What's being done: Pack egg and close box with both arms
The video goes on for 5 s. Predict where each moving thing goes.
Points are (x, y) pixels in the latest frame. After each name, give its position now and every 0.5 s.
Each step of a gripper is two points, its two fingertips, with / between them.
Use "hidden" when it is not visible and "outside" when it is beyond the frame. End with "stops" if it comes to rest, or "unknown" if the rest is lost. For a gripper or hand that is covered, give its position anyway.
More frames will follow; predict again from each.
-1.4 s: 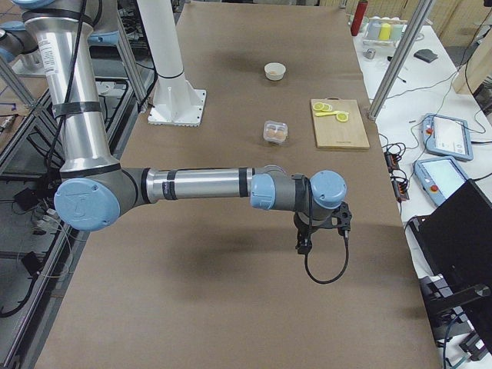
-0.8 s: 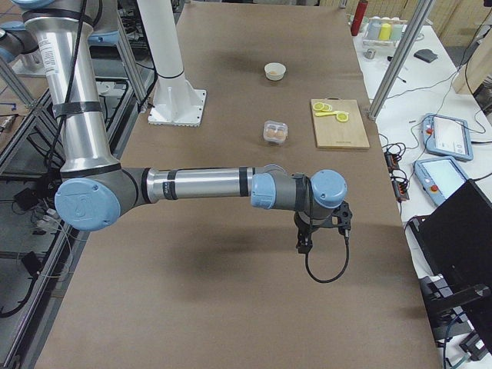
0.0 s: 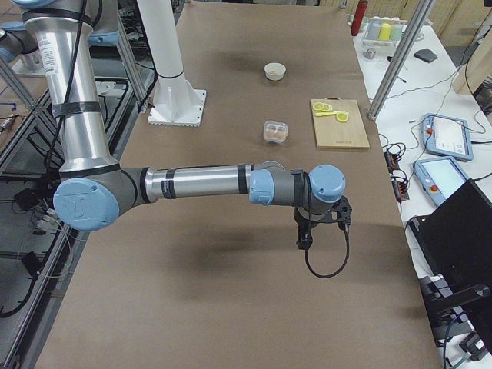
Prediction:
robot's left gripper: outside outside outside outside outside outside/(284, 0) (289, 13)/(290, 19) (281, 40)/(282, 48) (277, 53)/(277, 61) (274, 62)/(274, 70) (273, 65)/(272, 72)
robot's right gripper: (299, 217)/(300, 244) (299, 215)/(300, 242) (299, 213)/(301, 240) (299, 211)/(301, 238) (300, 210)/(301, 238) (300, 209)/(301, 236) (300, 206)/(301, 232) (299, 202)/(300, 229) (299, 197)/(300, 223) (298, 190)/(299, 214) (297, 187)/(297, 211)

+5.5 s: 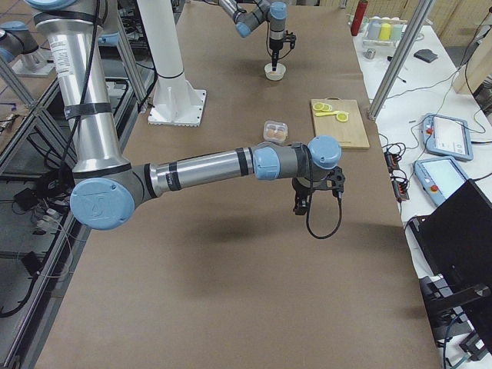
robot's left gripper: (273, 66)/(272, 73) (273, 67)/(272, 73) (274, 67)/(273, 74) (273, 68)/(272, 75) (273, 69)/(272, 76) (274, 71)/(273, 78) (274, 72)/(273, 79) (273, 72)/(272, 79) (271, 73)/(270, 81) stops

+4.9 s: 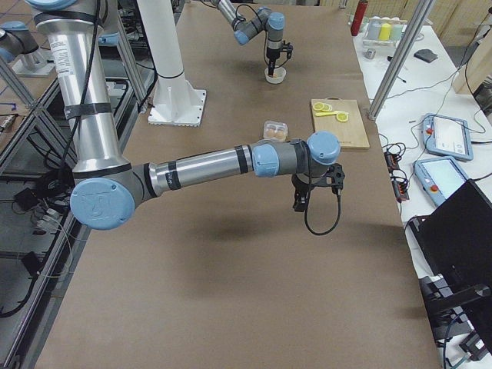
brown egg: (274, 75) (274, 75) (275, 74) (278, 70) (281, 68) (276, 92) (278, 101) (280, 110) (281, 118) (281, 121) (280, 125)
robot's left gripper: (270, 75)/(269, 81) (270, 76)/(269, 81) (271, 73)/(270, 78) (275, 62)/(275, 66) (277, 72)/(278, 75) (274, 99)/(276, 101) (279, 116)/(280, 118) (279, 121)/(279, 124) stops
robot's right gripper: (296, 183)/(296, 207) (296, 183)/(296, 207) (297, 181)/(296, 205) (296, 180)/(296, 204) (296, 178)/(296, 202) (296, 174)/(296, 197) (295, 173)/(295, 196) (294, 172)/(294, 195) stops

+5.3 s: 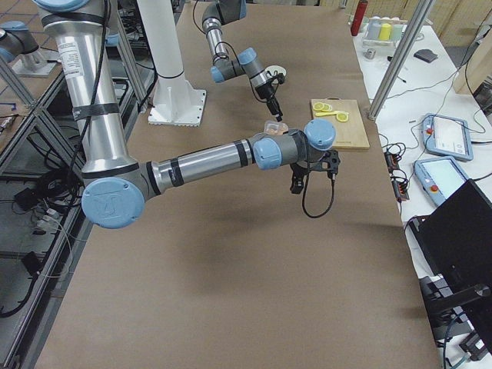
robot's left gripper: (282, 117)/(281, 122) (291, 99)/(289, 103) (299, 63)/(300, 66) (308, 37)/(309, 38) (310, 32)/(312, 32) (310, 31)/(312, 32) (310, 32)/(312, 33) (309, 32)/(312, 32) (311, 25)/(313, 26) (307, 13)/(308, 15) outside/(302, 5)
robot's right gripper: (295, 165)/(293, 188) (298, 148)/(298, 170) (296, 143)/(294, 163) (285, 140)/(280, 160) (276, 138)/(271, 155) (270, 144)/(269, 147) (272, 129)/(272, 129) (274, 120)/(274, 120) (283, 112)/(283, 113) (298, 109)/(295, 124) (301, 133)/(304, 149)

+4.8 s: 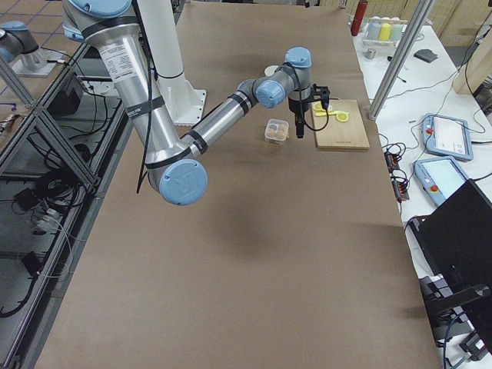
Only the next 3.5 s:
robot's left gripper: (304, 6)/(305, 10) outside/(299, 0) outside outside stops
robot's right gripper: (300, 120)/(300, 137) (298, 153)/(303, 170) (282, 191)/(287, 215) (261, 211)/(261, 238) (262, 234)/(263, 262) (272, 230)/(273, 258) (277, 226)/(278, 254) (277, 225)/(278, 253)

